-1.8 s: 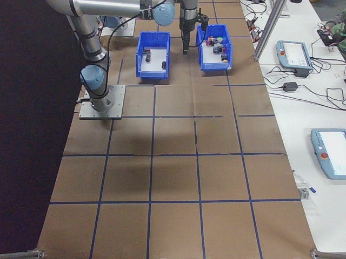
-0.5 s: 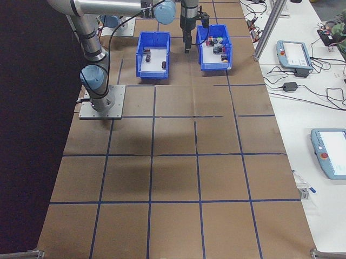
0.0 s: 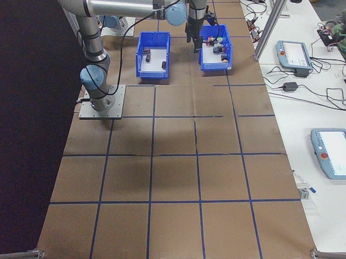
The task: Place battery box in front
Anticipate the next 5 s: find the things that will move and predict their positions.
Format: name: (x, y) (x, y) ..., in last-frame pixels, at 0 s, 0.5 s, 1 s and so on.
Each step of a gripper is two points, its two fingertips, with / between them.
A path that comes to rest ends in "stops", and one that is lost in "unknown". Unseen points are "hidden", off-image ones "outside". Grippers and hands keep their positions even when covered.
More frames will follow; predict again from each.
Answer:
blue bin with dark batteries: (153, 55) (153, 55) (153, 55) (153, 55) (153, 55) (153, 55) (153, 55) (156, 52) (167, 43) (184, 34) (201, 34)
blue bin with colored push buttons: (215, 48) (215, 48) (215, 48) (215, 48) (215, 48) (215, 48) (217, 51) (224, 60) (231, 74) (229, 85) (215, 89)
left gripper: outside outside outside (131, 34)/(146, 34) (132, 40)/(147, 40) (133, 45)/(147, 45) (136, 47)/(146, 47) (140, 45)/(145, 45) (151, 35)/(154, 35) (169, 26)/(172, 26) (185, 26)/(188, 26)
right gripper: (188, 42)/(196, 52) (190, 39)/(201, 46) (192, 36)/(205, 39) (194, 34)/(209, 33) (196, 36)/(207, 36) (198, 39)/(204, 39) (201, 40)/(205, 40) (209, 48)/(212, 48) (215, 60)/(218, 60) (211, 71)/(214, 71) (197, 75)/(200, 75)

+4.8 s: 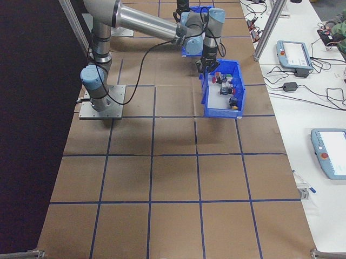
blue bin with dark batteries: (196, 32) (207, 39) (217, 45) (216, 47) stops
blue bin with colored push buttons: (223, 89) (204, 89) (186, 90) (182, 89) (178, 87) (173, 77) (169, 66) (168, 61) (168, 60) stops
left gripper: (181, 24)/(184, 24) (192, 30)/(195, 30) (201, 37)/(205, 37) (200, 35)/(209, 35) (198, 33)/(212, 33) (196, 22)/(211, 22) outside outside outside outside outside
right gripper: (204, 75)/(208, 75) (185, 76)/(188, 76) (167, 77)/(171, 77) (163, 76)/(167, 76) (159, 74)/(163, 74) (155, 64)/(159, 64) (152, 54)/(155, 54) (150, 50)/(156, 50) (149, 49)/(158, 48) (148, 48)/(160, 46) (156, 48)/(169, 48)

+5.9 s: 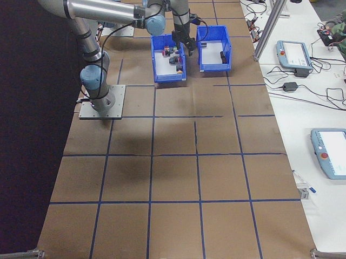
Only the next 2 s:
right gripper: (178, 48)/(190, 56) (190, 43)/(197, 52) (189, 43)/(194, 53) (188, 44)/(190, 53) (186, 45)/(186, 54)

